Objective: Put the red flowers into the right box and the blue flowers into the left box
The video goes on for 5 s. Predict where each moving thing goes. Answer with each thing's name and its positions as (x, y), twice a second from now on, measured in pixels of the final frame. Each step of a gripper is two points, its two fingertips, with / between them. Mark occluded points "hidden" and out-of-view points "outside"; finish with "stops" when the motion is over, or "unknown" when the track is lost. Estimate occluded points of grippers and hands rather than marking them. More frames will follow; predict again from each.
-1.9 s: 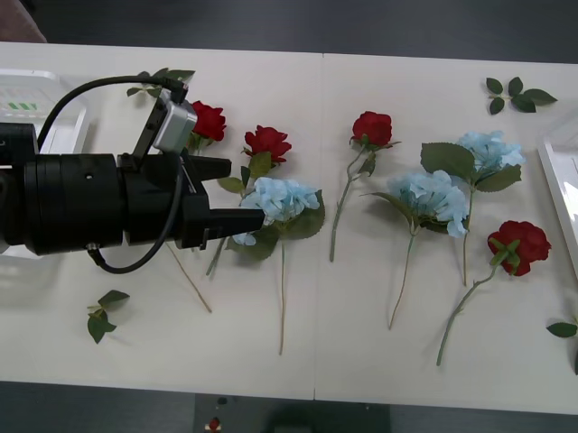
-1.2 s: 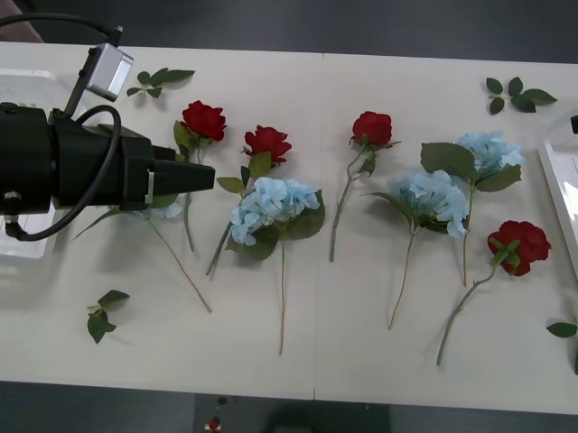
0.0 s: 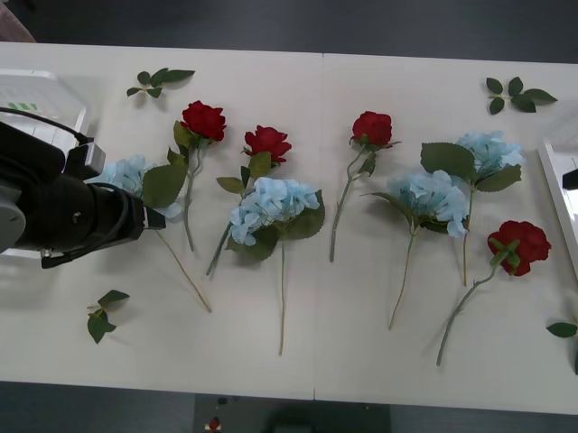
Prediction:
blue hydrangea: (144, 200) (144, 200) (144, 200) (145, 202) (132, 185) (99, 139) (65, 92) (36, 115) (8, 138) (8, 144) (9, 144)
red rose: (506, 265) (506, 265) (506, 265) (506, 265) (506, 265) (505, 266) (505, 266) (534, 243) (563, 219) hidden hidden
left gripper: (165, 222)/(148, 216) (167, 217)/(146, 225) (180, 231)/(153, 243) (176, 241)/(157, 250) (153, 229)/(144, 232) (119, 186)/(111, 190) (85, 144)/(77, 147) outside outside (47, 117)/(25, 117) (103, 111)/(82, 112)
right gripper: (563, 181)/(576, 185) (531, 229)/(549, 230) (499, 249)/(518, 252) (479, 258)/(501, 267) (472, 261)/(496, 276) (475, 265)/(496, 279) (477, 269)/(497, 282) (513, 250)/(527, 259) (550, 231)/(557, 236) outside outside

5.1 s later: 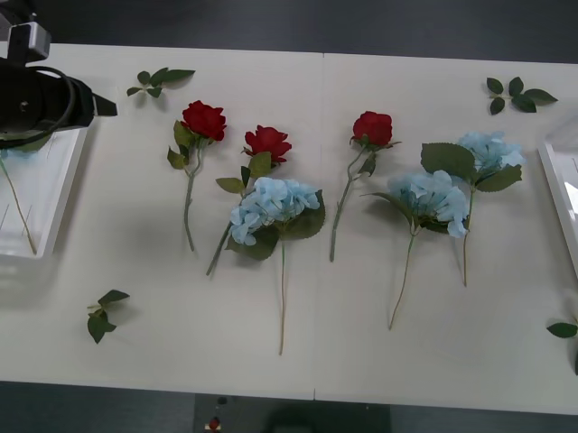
red rose: (196, 149) (196, 149) (196, 149) (196, 149) (196, 149) (195, 149) (192, 150) (189, 151) (176, 145) (178, 144) (241, 99)
left gripper: (117, 109)/(96, 110) (172, 118)/(147, 121) (205, 131)/(176, 134) (208, 149)/(176, 153) (211, 163)/(178, 167) (205, 169)/(177, 172) (193, 170)/(176, 172) (182, 172)/(174, 172) (185, 172)/(178, 172) (191, 170)/(185, 171) (257, 126)/(251, 128)
right gripper: outside outside outside outside (522, 180)/(541, 178) (475, 202)/(497, 201) (466, 207)/(491, 207) (457, 211)/(485, 213) (468, 210)/(483, 211) (469, 200)/(488, 200) (481, 183)/(501, 182)

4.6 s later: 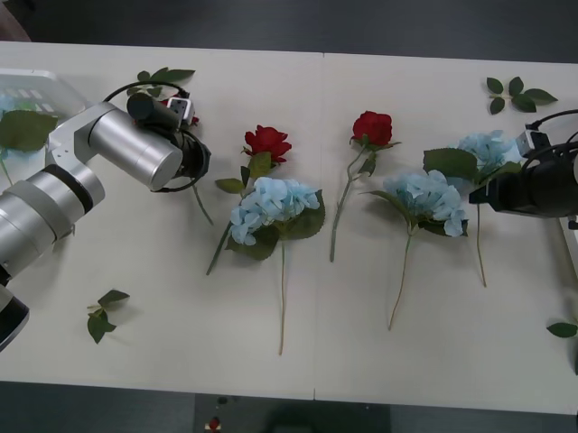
red rose: (180, 144) (257, 88) (334, 32) (426, 35) (447, 35) (450, 30) (452, 32) (453, 35) (452, 32) (477, 29) (563, 45)
green leaf sprig: hidden hidden (327, 18) hidden hidden hidden hidden hidden hidden (335, 202) (335, 203)
left gripper: (192, 170)/(186, 170) (273, 115)/(267, 117) (354, 61)/(348, 63) (429, 39)/(423, 42) (448, 29)/(442, 32) (452, 21)/(445, 25) (456, 23)/(449, 26) (459, 23)/(449, 28) (462, 14)/(433, 25) (466, 9)/(428, 23) (421, 5)/(387, 20)
right gripper: (469, 198)/(490, 198) (485, 180)/(504, 179) (500, 161)/(518, 160) (524, 134)/(539, 132) (505, 95)/(521, 92) (452, 87)/(475, 52) (433, 79)/(448, 53) (425, 72)/(430, 61) (426, 69)/(430, 61) (451, 64)/(454, 56) (536, 85)/(539, 78)

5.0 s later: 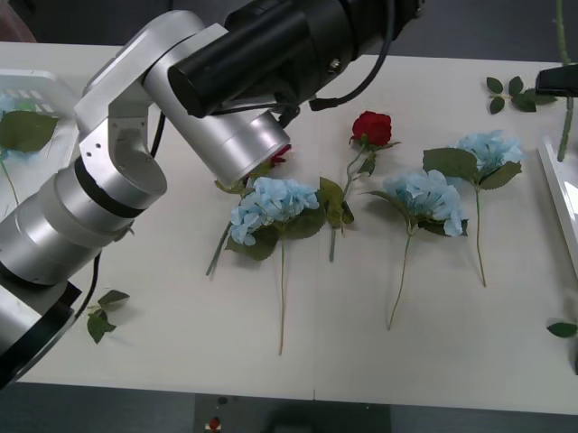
blue hydrangea: (275, 227) (275, 227) (275, 227) (275, 227) (275, 227) (275, 227) (278, 230) (280, 233) (283, 242) stops
left gripper: (421, 5)/(387, 20) (307, 55)/(277, 64) (193, 105)/(166, 108) (177, 124)/(151, 127) (221, 148)/(194, 150) (253, 168)/(225, 170) (266, 184)/(236, 181) (272, 188)/(242, 185) (273, 196)/(242, 188) (267, 195)/(243, 189) (255, 192)/(246, 189)
right gripper: (536, 85)/(539, 78) outside outside outside outside outside (515, 194)/(536, 190) (475, 205)/(497, 203) (471, 202)/(493, 202) (460, 211)/(485, 211) (464, 219)/(490, 220)

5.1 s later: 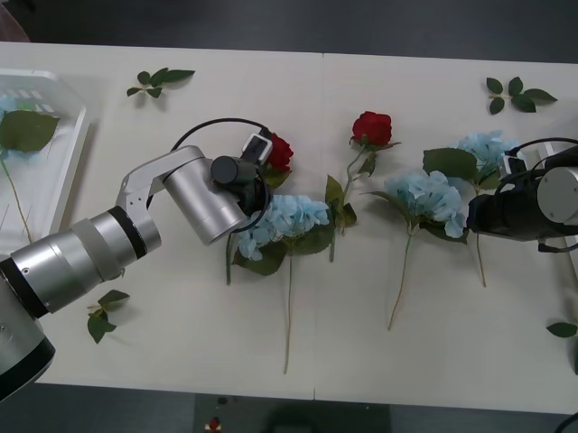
red rose: (261, 181) (288, 136) (315, 91) (341, 45) (405, 42) (439, 46) (455, 53) (454, 51) (475, 48) (501, 45) (571, 54)
left gripper: (253, 191)/(247, 189) (284, 141)/(277, 140) (315, 91)/(308, 92) (346, 41)/(339, 43) (410, 28)/(402, 31) (442, 28)/(435, 32) (459, 33)/(451, 37) (472, 27)/(443, 38) (442, 14)/(409, 24) (402, 0)/(368, 7) (330, 0)/(298, 0)
right gripper: (466, 221)/(492, 221) (490, 204)/(512, 203) (513, 187)/(533, 184) (536, 170)/(553, 166) (495, 137)/(514, 124) (455, 118)/(476, 100) (440, 117)/(451, 105) (438, 113)/(442, 106) (460, 109)/(463, 102) (488, 105)/(491, 97) outside

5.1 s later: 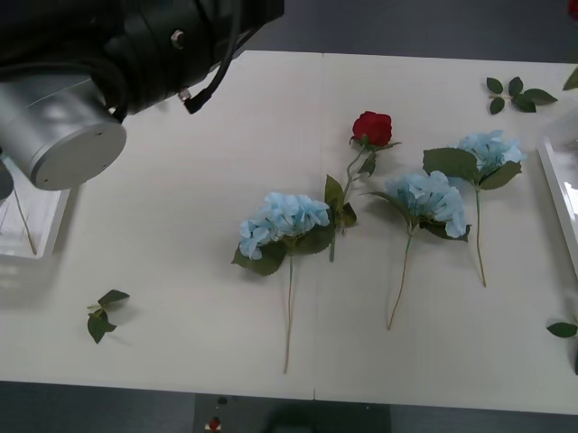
blue hydrangea: (284, 244) (284, 244) (284, 244) (284, 244) (284, 244) (284, 244) (284, 244) (284, 244) (284, 243) (284, 238) (256, 197)
blue hydrangea: (473, 177) (473, 177) (473, 177) (473, 177) (473, 177) (473, 177) (473, 177) (473, 177) (475, 178) (479, 178) (488, 149)
left gripper: (303, 0)/(275, 7) (272, 124)/(237, 132) (251, 236)/(222, 230) (273, 252)/(242, 245) (295, 269)/(262, 261) (316, 284)/(281, 275) (312, 276)/(278, 270) (308, 271)/(277, 267) (302, 273)/(282, 270) (291, 270)/(285, 268) (260, 231)/(254, 229)
right gripper: outside outside outside outside outside (552, 191)/(571, 188) (500, 204)/(522, 202) (467, 214)/(491, 213) (471, 216)/(489, 216) (485, 213)/(491, 213) (490, 194)/(496, 193)

